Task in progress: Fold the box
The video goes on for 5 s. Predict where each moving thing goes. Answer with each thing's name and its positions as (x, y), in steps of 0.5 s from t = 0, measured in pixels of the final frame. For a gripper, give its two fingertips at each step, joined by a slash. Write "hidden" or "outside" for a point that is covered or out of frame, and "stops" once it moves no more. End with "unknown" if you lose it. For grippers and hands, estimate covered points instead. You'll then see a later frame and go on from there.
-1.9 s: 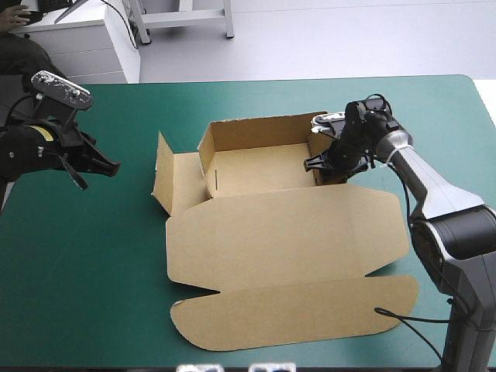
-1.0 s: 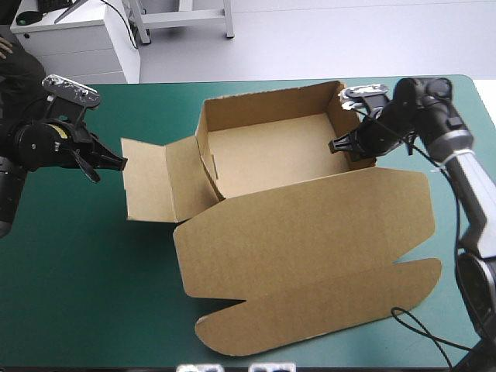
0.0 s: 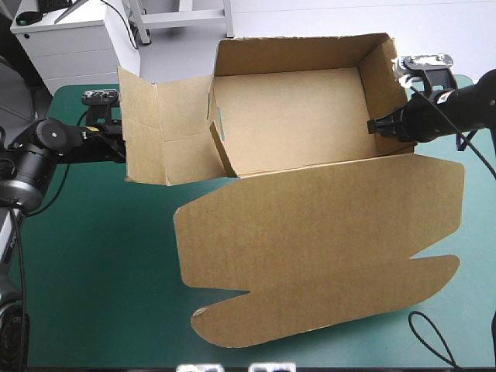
brown cardboard box: (305, 188) (311, 188) (314, 189) (316, 188) (313, 184) (304, 180) (301, 177) (290, 173) (280, 177) (273, 200) (268, 229)
left gripper: (158, 153)/(158, 149) (205, 140)/(205, 136) (209, 124)/(209, 119) (212, 111)/(212, 105) (212, 109)/(211, 103) (212, 108)/(211, 102) (212, 116)/(211, 109) (215, 116)/(214, 110) (199, 118)/(195, 116) (197, 136)/(193, 135) (200, 159)/(195, 158)
right gripper: (387, 125)/(392, 123) (387, 125)/(392, 123) (388, 124)/(393, 123) (387, 124)/(393, 122) (382, 122)/(388, 121) (373, 120)/(378, 119) (366, 120)/(371, 118) (356, 119)/(361, 118) (349, 121)/(354, 119) (337, 139)/(342, 137) (324, 162)/(329, 161)

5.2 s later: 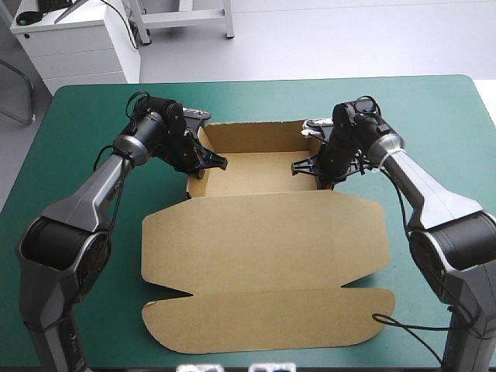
brown cardboard box: (265, 242) (264, 245) (263, 246) (263, 246) (263, 246) (261, 246) (264, 251) (320, 226) (380, 197) (425, 197) (425, 199)
left gripper: (201, 169)/(196, 168) (209, 180)/(189, 175) (209, 171)/(182, 165) (172, 166)/(157, 159) (129, 233)/(124, 227) (113, 284)/(110, 279) (109, 300)/(107, 295) stops
right gripper: (318, 172)/(323, 171) (310, 180)/(328, 180) (306, 179)/(331, 172) (312, 170)/(333, 160) (315, 165)/(333, 155) (313, 173)/(329, 166) (314, 182)/(323, 179) (376, 162)/(383, 161) (446, 143)/(452, 143) (494, 150)/(494, 150) (493, 150)/(494, 150)

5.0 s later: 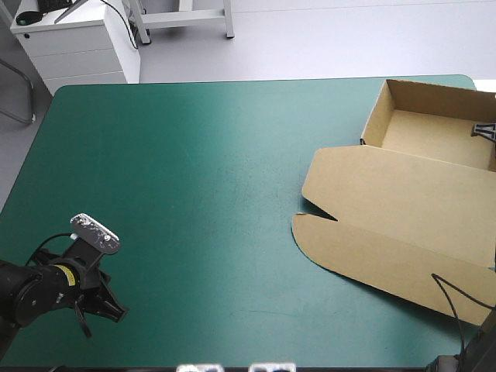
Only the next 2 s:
left gripper: (109, 300)/(107, 295) (111, 292)/(108, 288) (113, 284)/(109, 280) (116, 283)/(111, 280) (121, 301)/(115, 298)
right gripper: (494, 150)/(494, 151) (462, 143)/(469, 142) (429, 135)/(441, 133) (399, 153)/(415, 150) (384, 238)/(397, 236)

